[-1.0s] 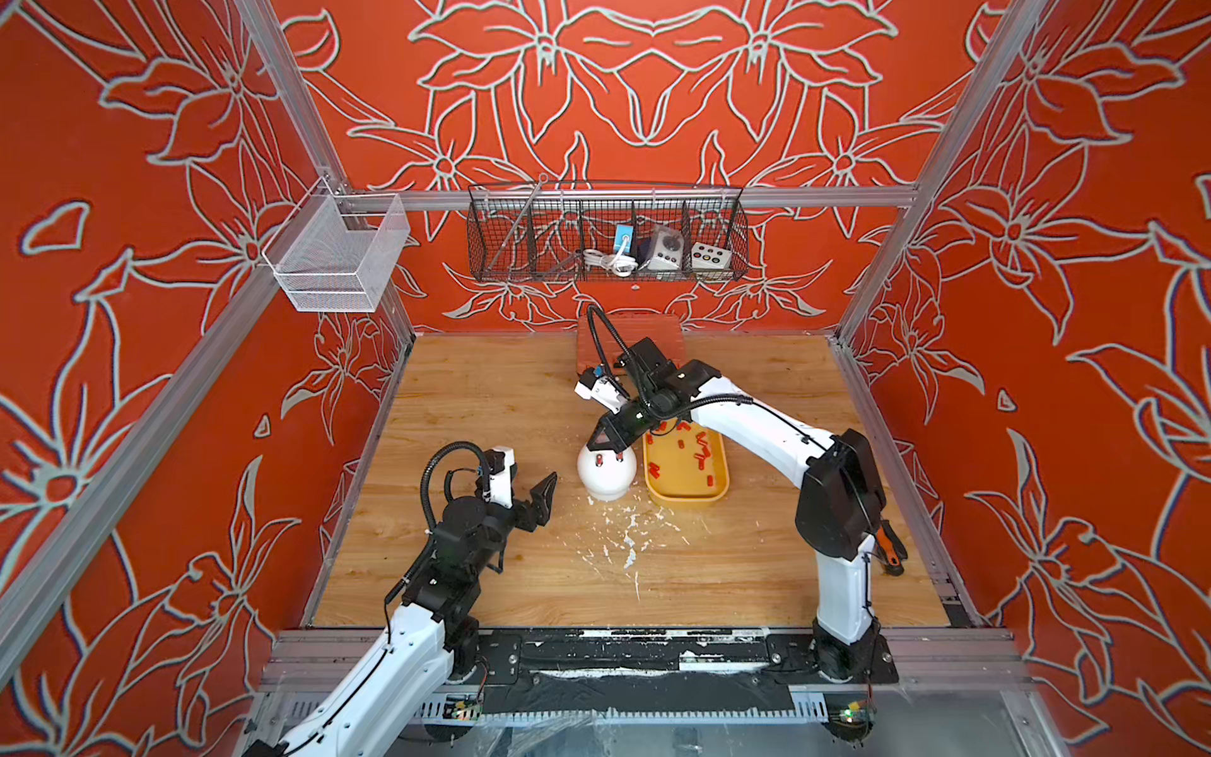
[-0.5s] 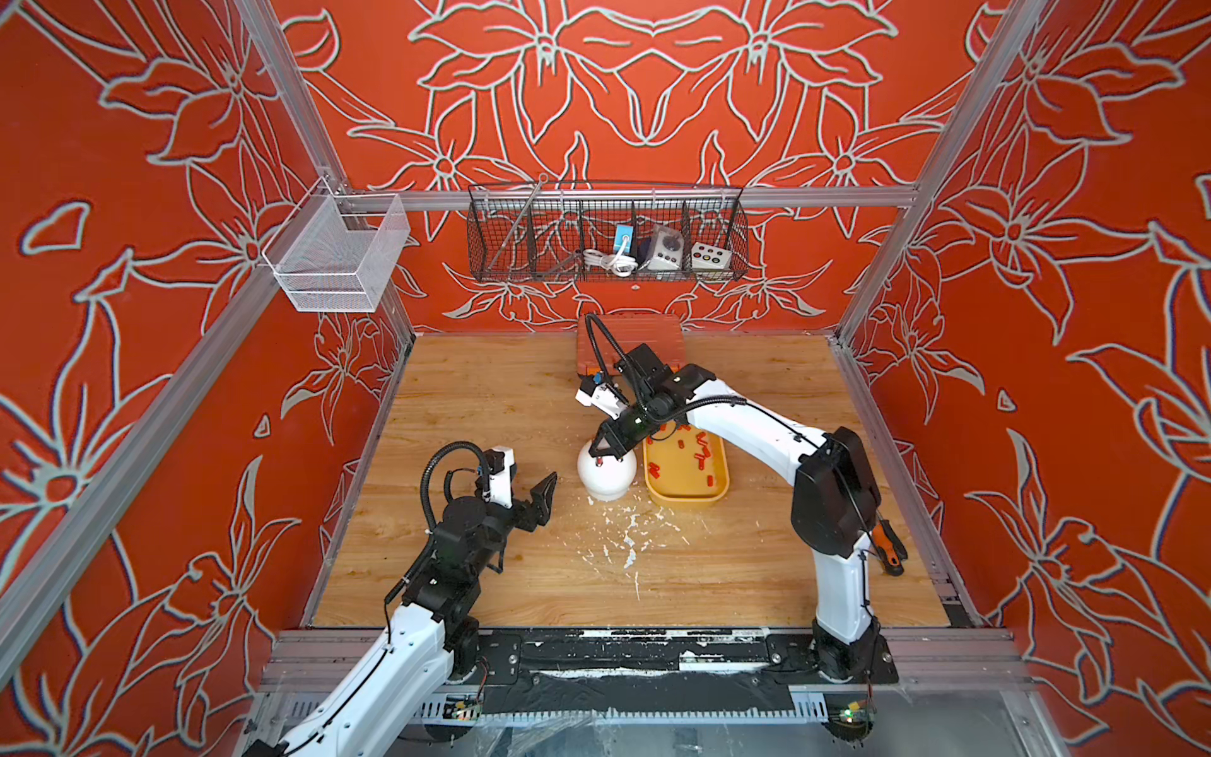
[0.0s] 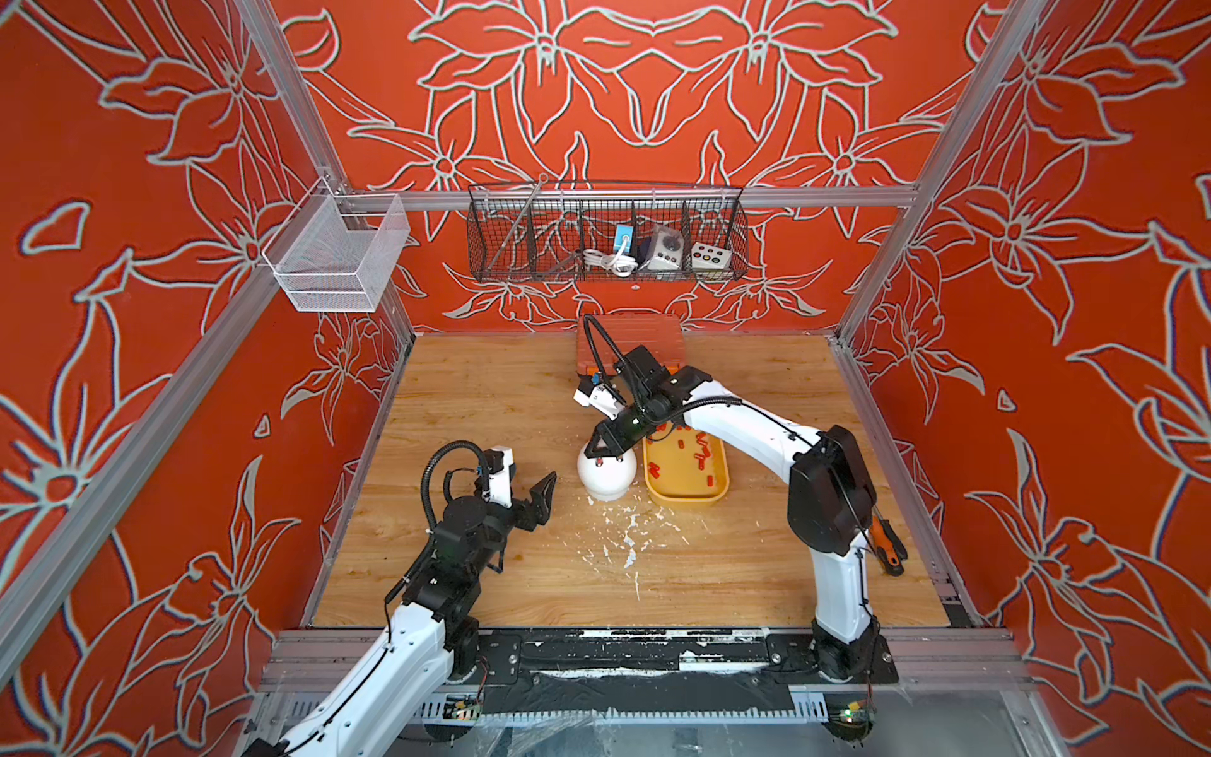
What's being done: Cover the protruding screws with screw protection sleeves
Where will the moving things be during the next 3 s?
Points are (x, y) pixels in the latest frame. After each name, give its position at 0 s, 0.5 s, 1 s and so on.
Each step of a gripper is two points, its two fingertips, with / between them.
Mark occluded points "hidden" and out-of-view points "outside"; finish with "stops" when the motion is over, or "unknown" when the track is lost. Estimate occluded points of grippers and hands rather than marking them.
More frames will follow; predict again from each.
robot's left gripper: (515, 466)/(553, 474) (484, 452)/(533, 452) (484, 430)/(534, 434) (468, 455)/(517, 456) (481, 459)/(528, 465) (463, 444)/(509, 441) (464, 447)/(510, 443)
robot's right gripper: (587, 454)/(592, 451) (625, 415)/(658, 386) (741, 426)/(793, 420) (768, 447)/(818, 445) (779, 441)/(829, 443) stops

